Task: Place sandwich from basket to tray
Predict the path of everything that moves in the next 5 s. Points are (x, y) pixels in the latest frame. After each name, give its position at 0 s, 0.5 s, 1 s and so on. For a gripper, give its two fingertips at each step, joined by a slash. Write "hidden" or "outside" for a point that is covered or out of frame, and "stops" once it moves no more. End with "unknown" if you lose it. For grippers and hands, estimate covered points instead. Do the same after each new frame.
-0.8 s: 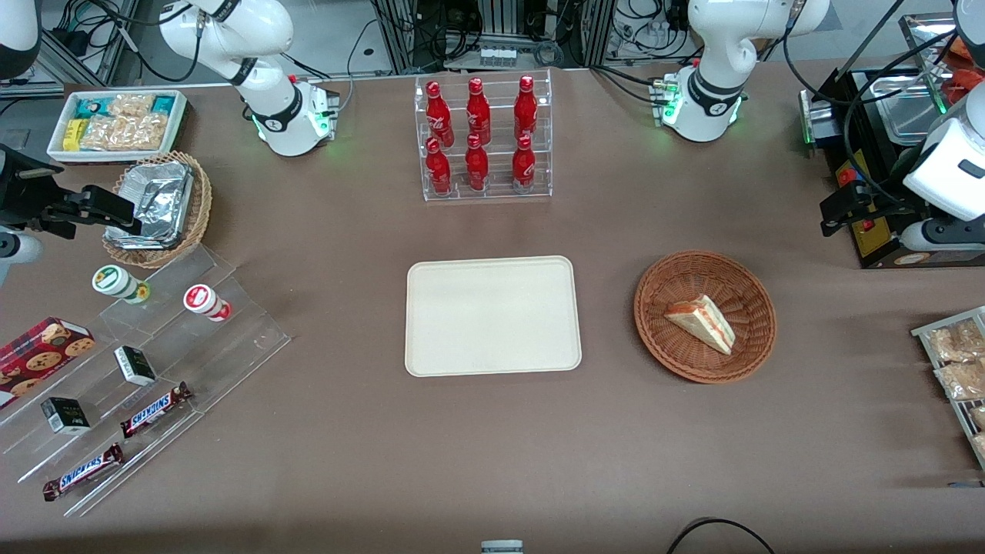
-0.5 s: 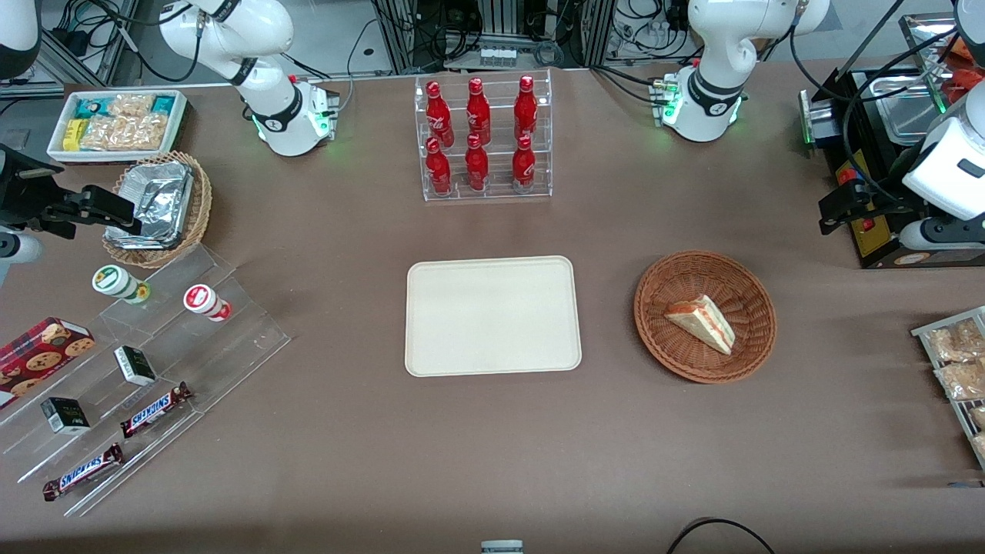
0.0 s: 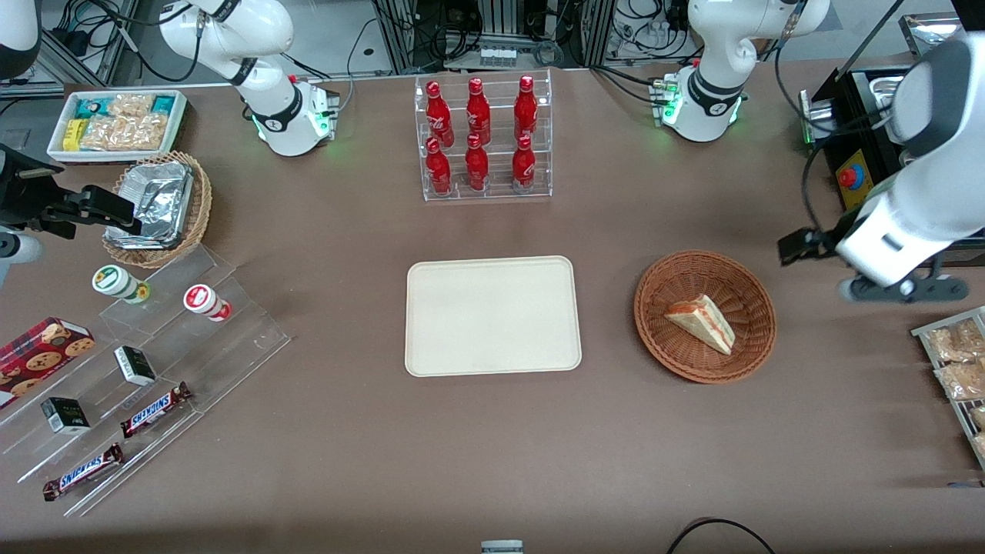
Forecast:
triangular sandwich: (702, 322) (702, 322) (702, 322) (702, 322) (702, 322) (699, 321) (663, 316) (572, 308) (500, 299) (494, 300) (489, 300)
gripper: (786, 260)/(846, 259) (742, 299)/(788, 283) (702, 316)/(736, 288) (696, 321)/(723, 291) (692, 326)/(717, 297) (694, 324)/(704, 311) (668, 306)/(675, 300) (556, 289)/(565, 286) (490, 278)/(498, 277) (492, 280)/(499, 279) (484, 286)/(492, 286)

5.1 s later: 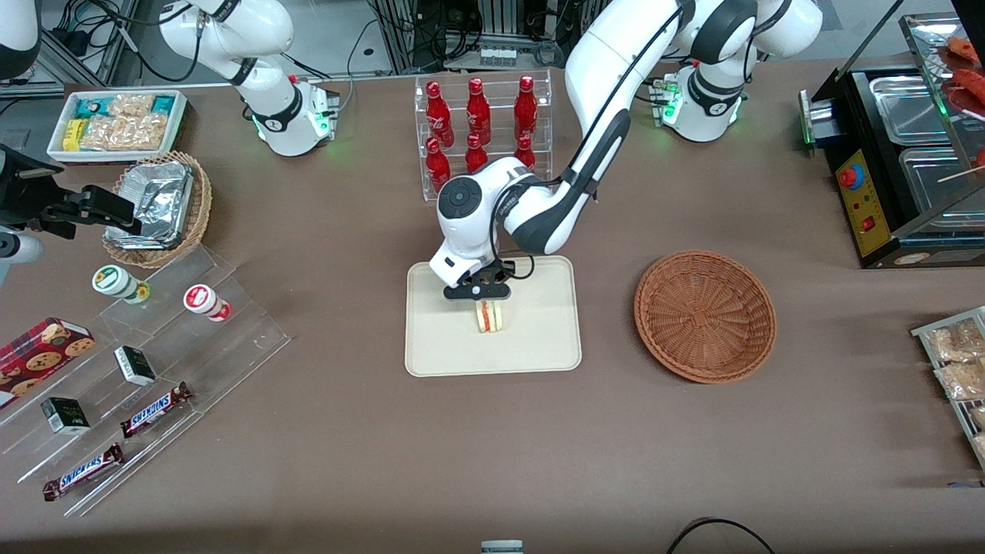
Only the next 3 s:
gripper: (483, 287)/(492, 286) (457, 291)/(495, 289) (497, 289)/(545, 280) (609, 303)/(659, 281) (743, 280)/(800, 260) (837, 227)/(903, 216) (838, 206)/(902, 204)

